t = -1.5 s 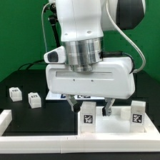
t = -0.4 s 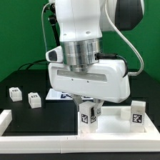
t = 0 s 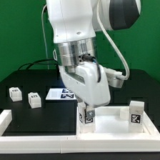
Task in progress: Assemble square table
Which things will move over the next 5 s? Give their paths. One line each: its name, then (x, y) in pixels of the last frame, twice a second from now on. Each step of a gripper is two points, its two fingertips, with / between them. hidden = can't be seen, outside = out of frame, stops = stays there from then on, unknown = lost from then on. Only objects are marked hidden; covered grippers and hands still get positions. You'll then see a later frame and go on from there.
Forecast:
gripper: (84, 112)/(89, 116) (91, 112)/(90, 117) (91, 112)/(87, 117) (93, 106)/(86, 117) (93, 99)/(87, 109) (97, 99)/(93, 109) (104, 97)/(107, 108) (107, 100)/(109, 110) (111, 102)/(115, 110) (108, 102)/(112, 111) (106, 106)/(111, 116)

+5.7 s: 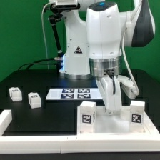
white square tabletop: (112, 124) (112, 124) (109, 122) (104, 120) (98, 118) (99, 116) (101, 115) (98, 114) (94, 114) (89, 114) (97, 117)
white table leg with markers: (88, 118) (88, 118) (88, 117) (89, 116) (98, 114) (116, 110) (125, 106) (121, 102) (115, 99) (108, 97) (115, 98)
white table leg with markers: (137, 118) (137, 117) (135, 115) (132, 111) (127, 105) (121, 98) (112, 95) (102, 93) (88, 94) (74, 95) (77, 98)
gripper: (108, 110)/(110, 113) (108, 111)/(108, 112) (106, 111)/(107, 112) (90, 109)/(91, 109) (79, 109)/(80, 109) (73, 110)/(75, 111) (69, 114)/(72, 114) (60, 115)/(62, 114) (65, 116)/(67, 116) (74, 122)/(74, 122) (100, 131)/(100, 130)

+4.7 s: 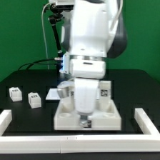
white square tabletop: (88, 114) (103, 119) (110, 120) (113, 122) (112, 124) stops
white table leg with markers: (105, 96) (122, 100) (126, 101) (127, 102) stops
white table leg with markers: (69, 96) (83, 100) (86, 101) (86, 102) stops
gripper: (81, 124)/(81, 124) (102, 132)/(102, 131) (105, 132)/(105, 132) (110, 134)/(109, 133) (111, 137)/(108, 130) (110, 138)/(107, 130) (96, 110)/(96, 104) (53, 88)/(63, 85) (47, 91)/(66, 89) (20, 92)/(44, 91) (23, 96)/(47, 94)

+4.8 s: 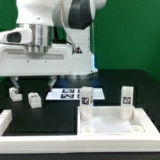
white table leg with markers: (34, 100) (34, 100) (34, 100) (35, 100) (35, 100) (35, 100) (35, 100) (35, 100) (35, 100) (36, 95) (36, 87)
gripper: (21, 93)/(45, 92) (30, 98)/(52, 94) (35, 99)/(56, 94) (32, 101)/(51, 96) (30, 99)/(49, 94) (27, 100)/(46, 96) (26, 102)/(45, 98) (24, 104)/(44, 99) (28, 103)/(40, 100) (30, 102)/(39, 100) (31, 94)/(40, 92)

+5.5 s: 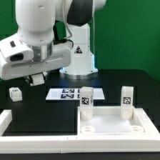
white table leg with markers: (36, 79) (41, 75) (46, 71) (88, 76) (96, 82) (120, 90) (131, 94) (134, 101) (137, 107) (138, 111) (138, 113)
gripper: (31, 82)/(41, 80) (43, 69)/(54, 68) (40, 69)/(52, 68) (81, 73)/(94, 73) (78, 74)/(91, 74) (123, 88)/(137, 87) (124, 86)/(138, 84) (123, 98)/(137, 98) (132, 103)/(145, 102) (133, 105)/(146, 105) (132, 109)/(145, 109)

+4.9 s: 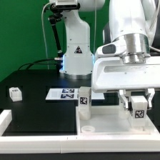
white table leg with markers: (138, 113) (139, 114) (140, 114) (140, 114) (140, 114) (140, 114) (138, 114) (132, 113) (134, 114) (133, 115) (132, 115)
gripper: (132, 109)/(145, 109) (132, 110)/(145, 109) (125, 111)/(152, 110) (124, 112)/(152, 111) (127, 107)/(156, 105) (127, 111)/(155, 108) (121, 112)/(150, 109) (127, 112)/(140, 110) (127, 111)/(141, 111) (125, 112)/(137, 113) (125, 111)/(133, 114)

